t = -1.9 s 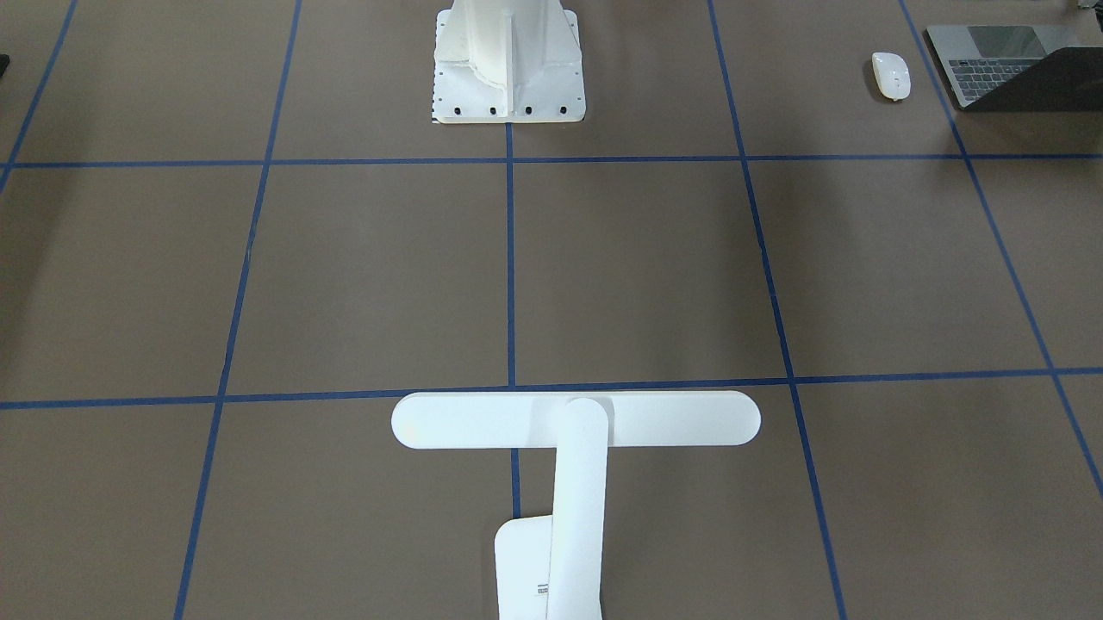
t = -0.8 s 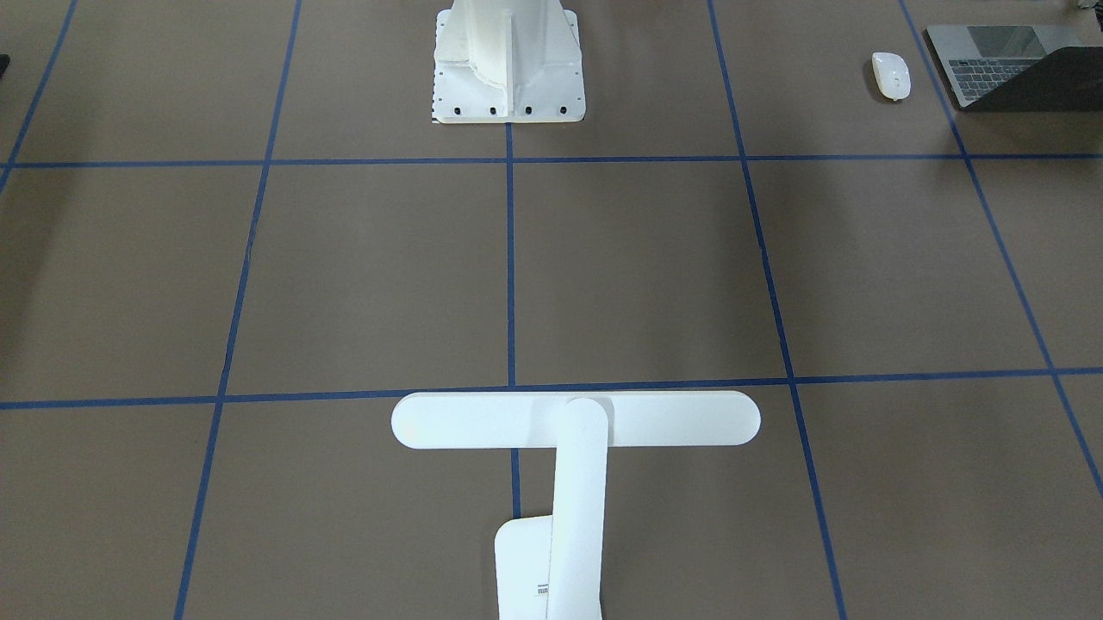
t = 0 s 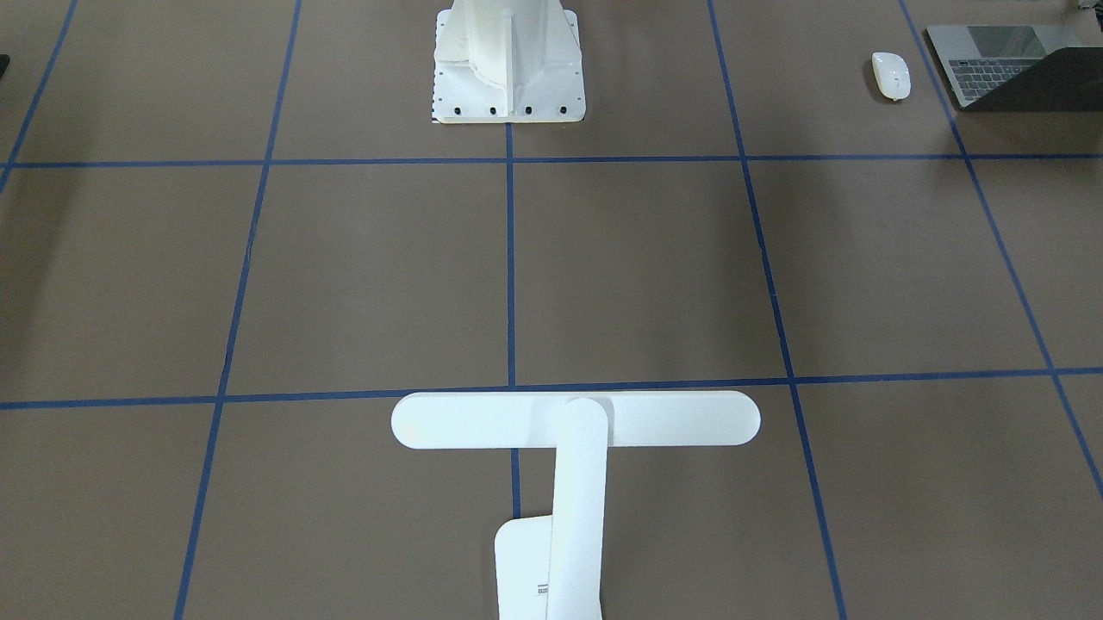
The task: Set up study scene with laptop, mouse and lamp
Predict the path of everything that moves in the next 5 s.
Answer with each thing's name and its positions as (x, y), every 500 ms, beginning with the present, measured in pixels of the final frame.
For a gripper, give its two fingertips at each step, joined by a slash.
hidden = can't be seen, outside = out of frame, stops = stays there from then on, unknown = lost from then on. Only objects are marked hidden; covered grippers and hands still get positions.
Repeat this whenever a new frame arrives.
grey laptop: (1024, 69) (1024, 69) (1024, 69) (1024, 69) (1024, 69) (1024, 69) (1024, 69) (1028, 74) (1044, 94) (1060, 113) (1046, 135)

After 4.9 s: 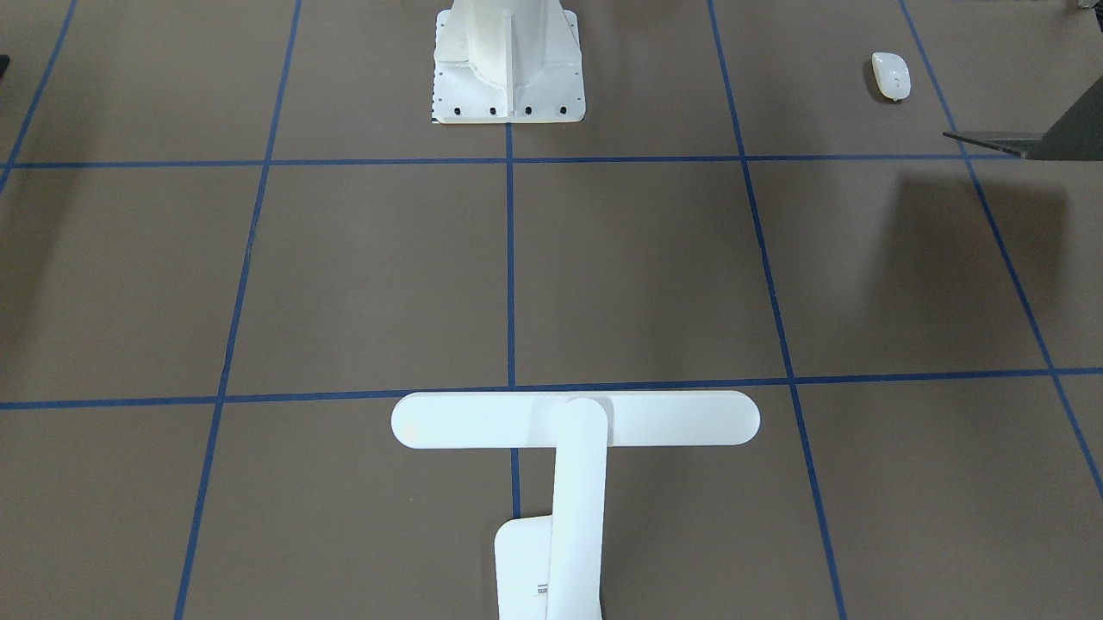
grey laptop: (1072, 127) (980, 152) (888, 177) (808, 201) (756, 222) (705, 244) (684, 267) (670, 290) (661, 310) (654, 322) (649, 332)
robot's left gripper: outside outside (1000, 143)/(1000, 147) (863, 168)/(864, 172) (794, 189)/(795, 193) (757, 209)/(757, 213) (742, 237)/(742, 241) (725, 282)/(726, 286) (716, 318)/(717, 322) (696, 334)/(696, 337) (685, 351)/(685, 355)

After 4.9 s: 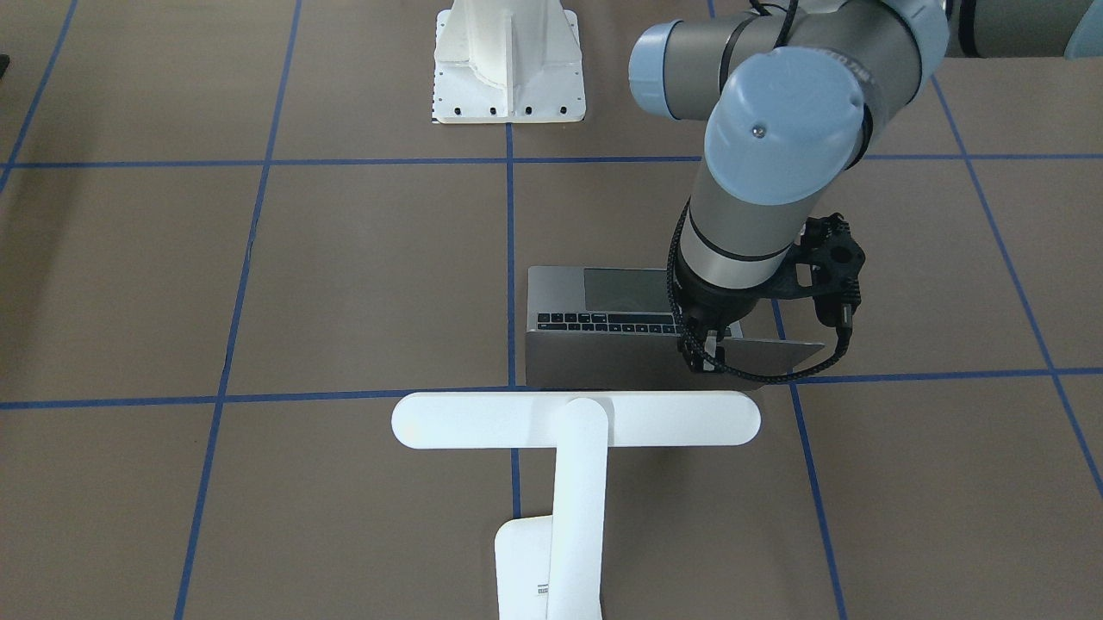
robot's left gripper: (688, 344)/(688, 348) (685, 362)/(685, 366) (689, 372)/(689, 376) (700, 365)/(702, 395) (736, 342)/(746, 419) (809, 303)/(805, 370) (845, 265)/(830, 323) (812, 253)/(786, 303) (785, 251)/(754, 297) (791, 214)/(745, 247) (826, 188)/(771, 211)

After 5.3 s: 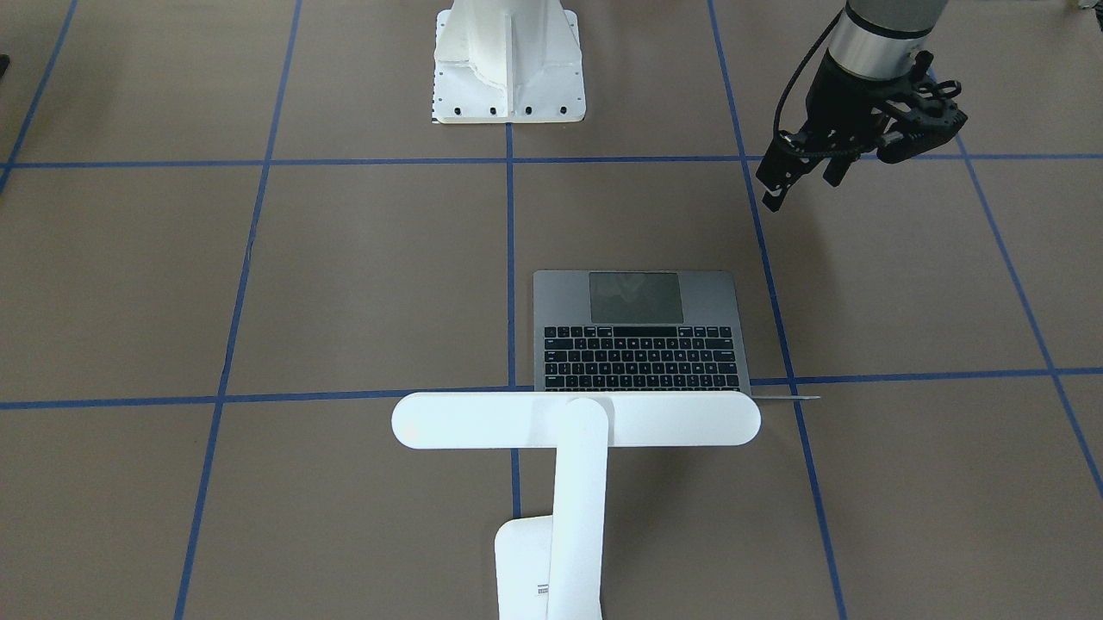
black mouse pad: (2, 65) (2, 65) (2, 65) (2, 65) (2, 65) (3, 64) (3, 64) (3, 93) (37, 122) (83, 147) (130, 173)
robot's left gripper: (828, 185)/(772, 208) (827, 184)/(771, 206) (827, 184)/(771, 206) (827, 184)/(771, 206) (827, 184)/(771, 206) (827, 184)/(771, 206) (827, 185)/(770, 207) (826, 186)/(770, 208) (828, 187)/(771, 209) (838, 190)/(779, 209) (911, 207)/(846, 223)
robot's right gripper: outside outside outside outside outside outside outside outside outside outside (95, 154)/(95, 154)

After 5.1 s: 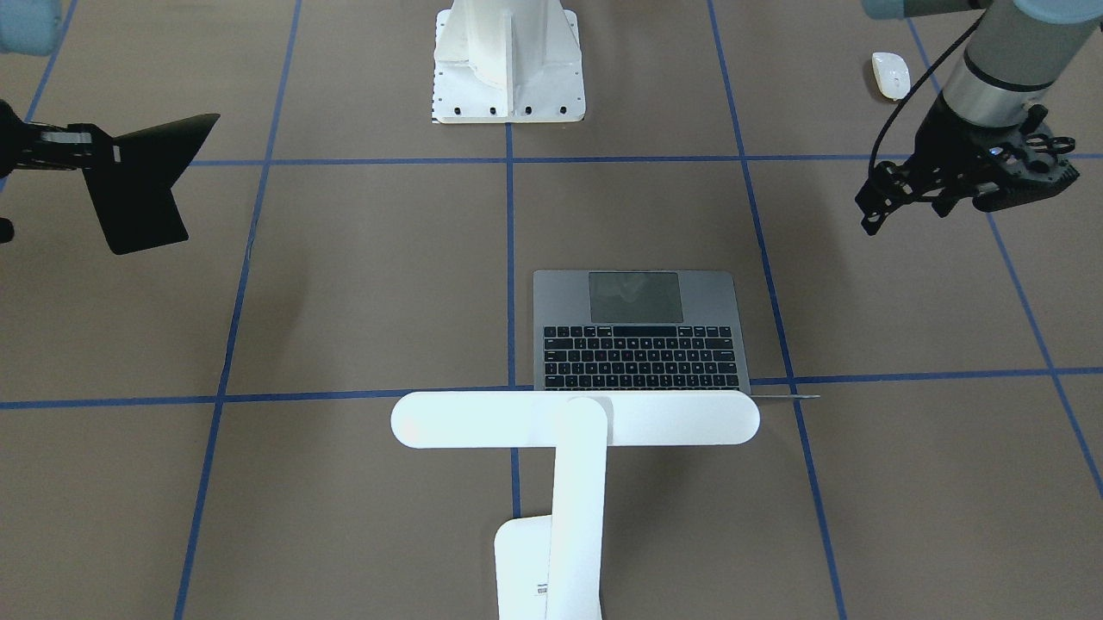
black mouse pad: (141, 179) (224, 224) (306, 268) (360, 295) (394, 309) (417, 318) (425, 322) (431, 324) stops
robot's left gripper: (937, 215)/(871, 231) (1057, 248)/(985, 262) (1096, 254)/(1023, 268) (1099, 263)/(1028, 277) (1101, 276)/(1030, 290) stops
robot's right gripper: (136, 161)/(136, 161) (250, 220)/(249, 220) (319, 280)/(319, 280) (379, 318)/(378, 318) (420, 341)/(420, 341) (445, 346)/(445, 346) (452, 346)/(451, 346) (454, 348)/(453, 348) (456, 350)/(456, 350) (471, 364)/(448, 359) (488, 396)/(429, 387)

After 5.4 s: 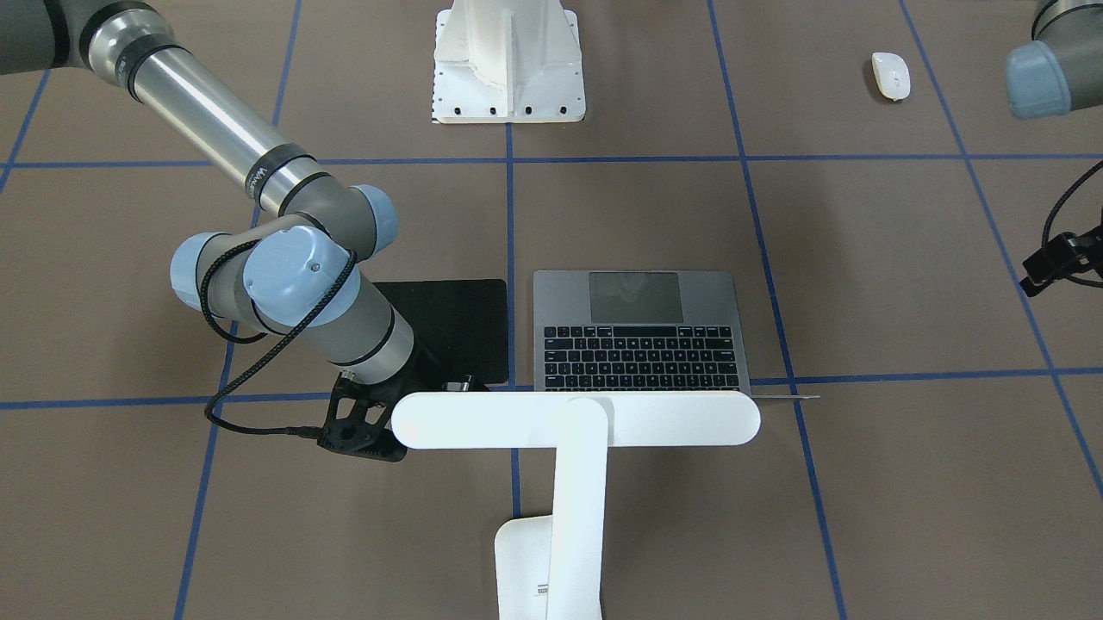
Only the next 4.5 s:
robot's left gripper: (1099, 276)/(1030, 289) (1101, 248)/(1037, 255) (1090, 185)/(1039, 196) (1039, 165)/(992, 178) (999, 130)/(954, 139) (972, 103)/(926, 105) (956, 89)/(909, 89) (936, 75)/(889, 72) (929, 69)/(883, 64) (916, 76)/(871, 70)
robot's right gripper: (479, 423)/(418, 416) (405, 417)/(346, 406) (300, 374)/(233, 365) (244, 326)/(174, 321) (220, 295)/(150, 294) (218, 293)/(148, 291) (220, 291)/(150, 289) (228, 280)/(160, 279) stops

